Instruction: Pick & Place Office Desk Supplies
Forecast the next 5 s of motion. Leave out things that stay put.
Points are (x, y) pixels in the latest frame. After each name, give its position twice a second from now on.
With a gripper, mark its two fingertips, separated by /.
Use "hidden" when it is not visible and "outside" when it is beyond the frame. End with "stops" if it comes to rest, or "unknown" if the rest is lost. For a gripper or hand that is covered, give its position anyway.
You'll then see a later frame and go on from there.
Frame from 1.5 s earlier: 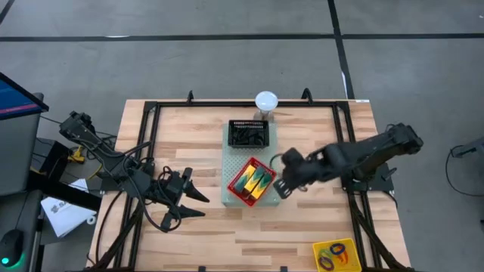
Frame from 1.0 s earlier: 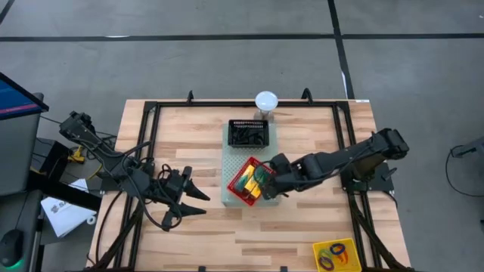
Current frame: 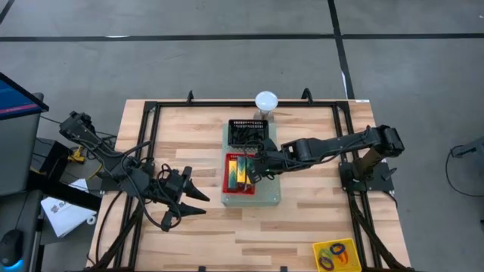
yellow basket with tape rolls: (337, 257) (337, 257) (337, 257) (337, 257) (337, 257) (337, 257) (337, 257) (327, 252) (316, 229) (301, 198) (285, 178)
robot's left gripper: (210, 201)/(206, 212) (210, 201)/(207, 211) (210, 201)/(206, 211) (209, 201)/(206, 212) (209, 202)/(206, 212) (211, 203)/(208, 214) (217, 211)/(215, 221) (218, 209)/(216, 219) (191, 199)/(190, 208) (179, 189)/(178, 199) (187, 192)/(186, 201)
robot's right gripper: (257, 167)/(257, 167) (255, 167)/(255, 167) (267, 158)/(267, 158) (306, 201)/(310, 199) (327, 244)/(331, 235) (332, 251)/(330, 241) (329, 246)/(327, 237) (329, 242)/(329, 239) (312, 219)/(312, 219) (313, 195)/(313, 195) (295, 178)/(295, 178)

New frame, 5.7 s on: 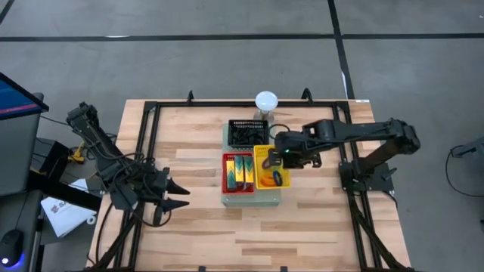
robot's left gripper: (190, 194)/(189, 203) (190, 195)/(189, 204) (190, 195)/(189, 204) (190, 195)/(189, 204) (190, 192)/(189, 202) (190, 193)/(189, 202) (191, 193)/(189, 202) (191, 193)/(189, 202) (189, 185)/(188, 194) (193, 161)/(192, 166) (185, 162)/(184, 166)
robot's right gripper: (284, 166)/(284, 166) (284, 167)/(284, 167) (280, 171)/(281, 171) (275, 166)/(283, 166) (300, 160)/(307, 160) (296, 164)/(296, 164) (287, 167)/(287, 167) (284, 168)/(284, 168) (307, 166)/(307, 166) (306, 176)/(306, 176) (305, 181)/(305, 181)

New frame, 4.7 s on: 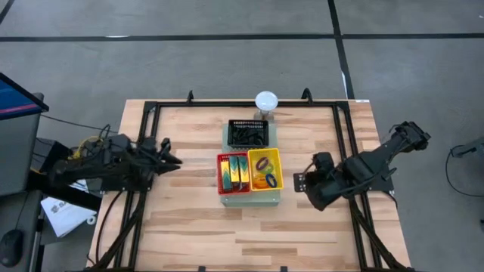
robot's left gripper: (185, 163)/(183, 167) (185, 165)/(184, 168) (190, 169)/(189, 173) (193, 167)/(193, 171) stops
robot's right gripper: (305, 179)/(305, 179) (304, 181)/(304, 181) (298, 181)/(298, 181) (289, 182)/(289, 182) (260, 186)/(260, 186) (286, 176)/(286, 176) (297, 173)/(297, 173) (301, 168)/(301, 168) stops

